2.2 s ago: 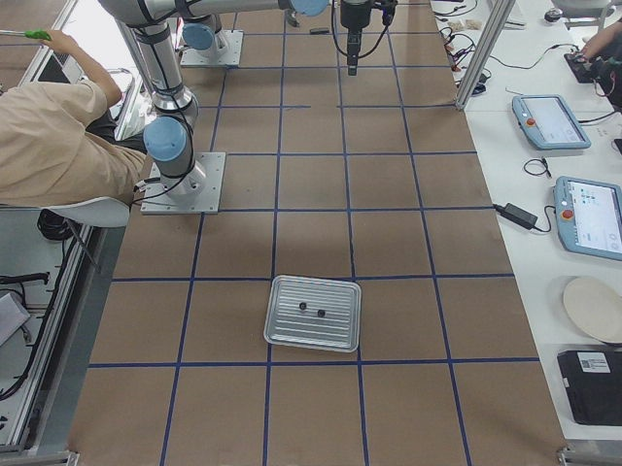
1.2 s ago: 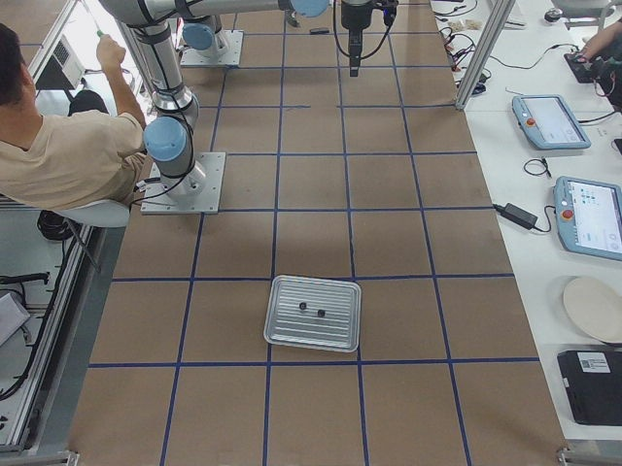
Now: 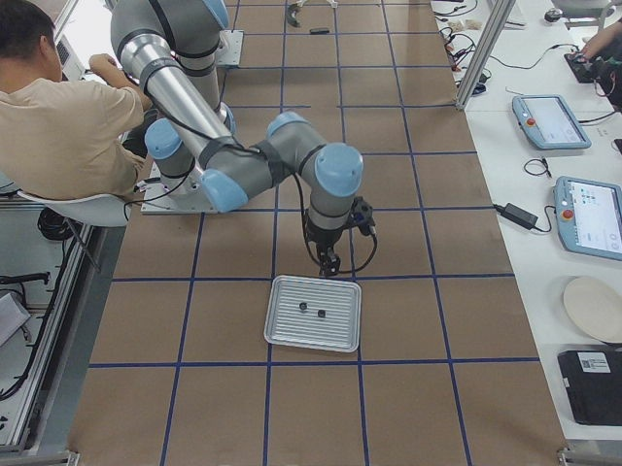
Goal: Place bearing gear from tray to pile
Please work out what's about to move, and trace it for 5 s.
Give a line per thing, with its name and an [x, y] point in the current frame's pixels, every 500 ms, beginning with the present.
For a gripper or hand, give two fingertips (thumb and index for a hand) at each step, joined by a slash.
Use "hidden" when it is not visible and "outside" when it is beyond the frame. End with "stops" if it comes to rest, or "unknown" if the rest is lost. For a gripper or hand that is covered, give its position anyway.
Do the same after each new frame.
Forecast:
small black bearing gear: [303, 306] [303, 306] [303, 306] hidden hidden hidden hidden [305, 286] [311, 212] [317, 138] [321, 103]
human hand on the left: [91, 68]/[95, 59] [82, 53]/[90, 46] [74, 40]/[86, 34] [81, 44]/[89, 34] [86, 46]/[90, 36] [88, 47]/[91, 38] [90, 49]/[92, 40] outside outside outside outside
robot's right gripper: [313, 241]/[324, 273] [292, 294]/[300, 325] [290, 292]/[295, 321] [296, 296]/[301, 322] [298, 303]/[301, 318] [300, 305]/[302, 316] [301, 307]/[302, 314] [302, 273]/[303, 280] [304, 197]/[304, 203] [314, 126]/[314, 131] [325, 91]/[324, 96]

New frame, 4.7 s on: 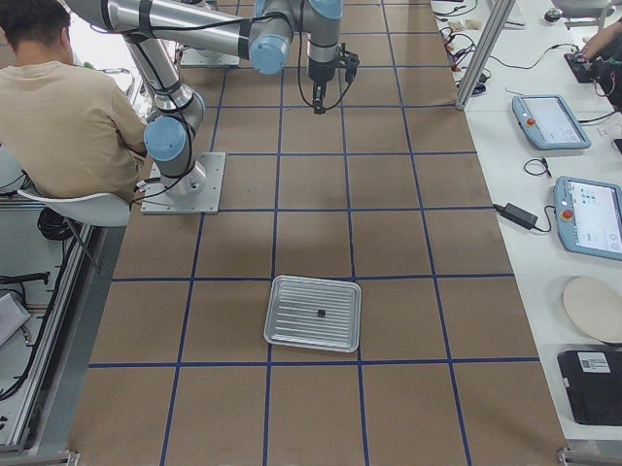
small black bearing gear: [319, 111] [322, 99] [324, 87] [325, 87] [323, 98] [322, 102] [322, 102] [322, 102] [322, 102] [326, 98] [331, 91]
robot's left gripper: outside outside outside outside outside/[337, 2] [339, 24]/[342, 38] [331, 65]/[332, 80] [321, 86]/[322, 101] [319, 93]/[320, 107] [319, 98]/[319, 108] [325, 96]/[325, 100]
robot's right gripper: [318, 108]/[318, 113] [328, 85]/[327, 90] [329, 80]/[327, 85] [328, 80]/[326, 86] [340, 66]/[336, 82] [354, 69]/[352, 88] [344, 118]/[344, 140] [334, 197]/[340, 225] [325, 264]/[336, 293] [324, 294]/[335, 320] [322, 299]/[332, 322]

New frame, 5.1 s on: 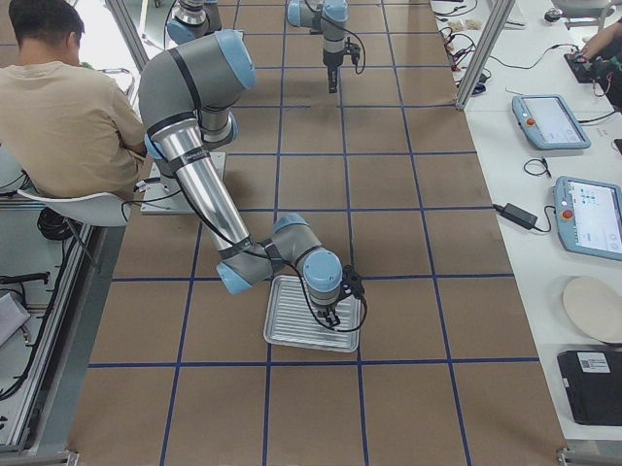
small black bearing gear: [332, 90] [337, 49] [340, 22] hidden hidden hidden hidden hidden hidden hidden hidden
small black bearing gear: [321, 313] [321, 313] [323, 312] [329, 289] [328, 203] [327, 118] [331, 100] [336, 91] [335, 92] [334, 96] [333, 97]
robot's left gripper: [330, 90]/[330, 94] [341, 45]/[341, 48] [335, 15]/[335, 18] [328, 11]/[328, 14] outside/[336, 8] outside/[350, 2] [353, 1]/[353, 13] [350, 17]/[350, 29] [346, 24]/[346, 37] [344, 36]/[345, 47] [339, 62]/[341, 74]
robot's right gripper: [322, 300]/[331, 322] [321, 304]/[329, 320] [321, 309]/[324, 316] [319, 281]/[322, 288] [323, 183]/[324, 190] [328, 116]/[328, 122] [334, 83]/[333, 88] [337, 85]/[337, 89] [337, 88]/[336, 95] [354, 72]/[352, 89] [363, 56]/[361, 75]

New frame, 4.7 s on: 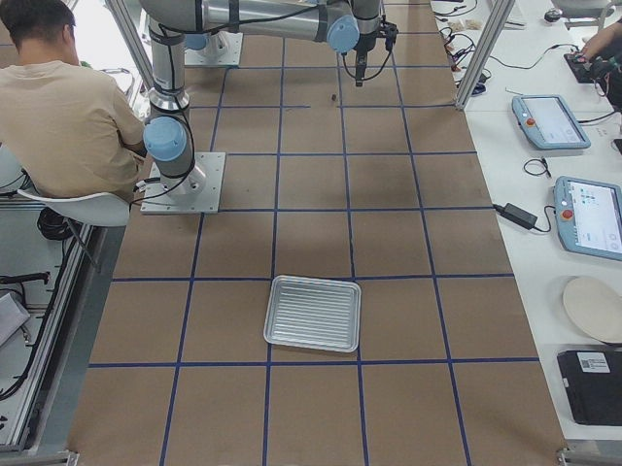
robot's left gripper: [341, 44]/[343, 55] [337, 73]/[339, 85] [334, 91]/[333, 103] [331, 97]/[330, 105] [335, 93]/[335, 97] [342, 57]/[342, 61] [338, 22]/[338, 25] [325, 13]/[325, 15] [320, 16]/[319, 20] [327, 4]/[324, 12] outside/[333, 2]
robot's right gripper: [360, 67]/[358, 85] [359, 53]/[357, 71] [338, 66]/[339, 85] [340, 69]/[342, 86] [340, 67]/[341, 85] [339, 66]/[340, 84] [338, 62]/[339, 80] [340, 54]/[342, 72] [334, 48]/[335, 66] [328, 40]/[329, 57] [333, 53]/[334, 71]

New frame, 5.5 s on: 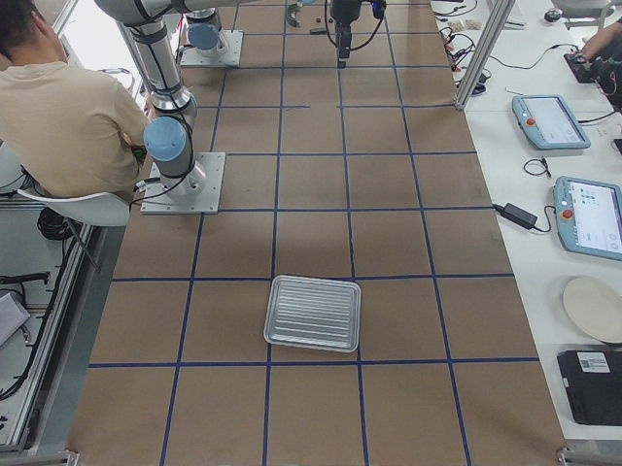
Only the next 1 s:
robot's right gripper: [339, 50]/[341, 68] [344, 46]/[347, 66] [352, 51]/[355, 71]

